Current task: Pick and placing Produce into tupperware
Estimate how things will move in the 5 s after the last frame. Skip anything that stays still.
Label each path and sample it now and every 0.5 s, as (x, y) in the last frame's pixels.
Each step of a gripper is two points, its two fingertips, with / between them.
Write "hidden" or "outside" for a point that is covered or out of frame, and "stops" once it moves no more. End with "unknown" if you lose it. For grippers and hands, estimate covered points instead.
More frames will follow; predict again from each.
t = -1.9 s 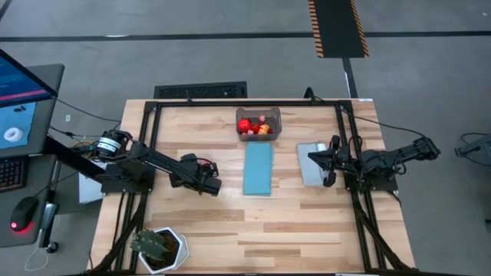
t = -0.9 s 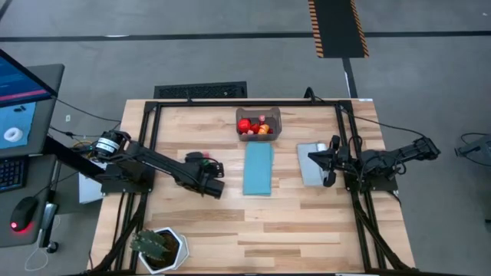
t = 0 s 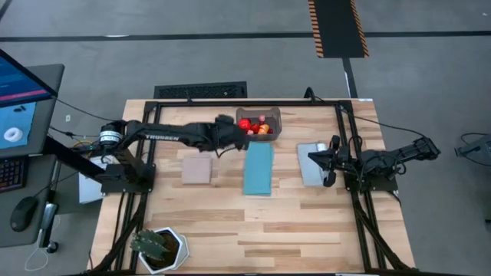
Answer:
small pink toy fruit: hidden (213, 136) (213, 136) (213, 136) (213, 136) hidden hidden hidden (216, 136) hidden (235, 122)
robot's left gripper: (226, 133)/(239, 137) (241, 122)/(252, 126) (238, 122)/(252, 128) (225, 120)/(241, 125) (211, 127)/(228, 130) (206, 132)/(223, 134) (206, 135)/(222, 136) (207, 137)/(222, 138) (210, 136)/(219, 137) (213, 136)/(215, 136) (221, 127)/(224, 127)

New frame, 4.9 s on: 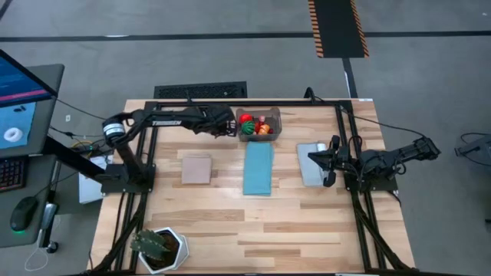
small pink toy fruit: (232, 124) (245, 115) (255, 109) (256, 111) (257, 112) hidden hidden hidden (256, 120) stops
robot's left gripper: (219, 129)/(223, 130) (236, 116)/(239, 117) (256, 108)/(258, 110) (255, 108)/(258, 110) (262, 114)/(264, 116) (261, 118)/(263, 120) (259, 116)/(269, 124) (269, 113)/(272, 128) (252, 133)/(252, 134) (225, 163)/(225, 163) (207, 174)/(207, 174)

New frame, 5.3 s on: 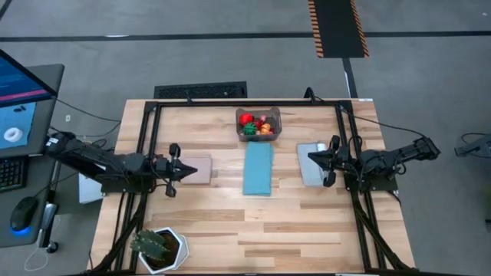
robot's left gripper: (198, 170)/(198, 170) (190, 158)/(190, 158) (191, 162)/(191, 162) stops

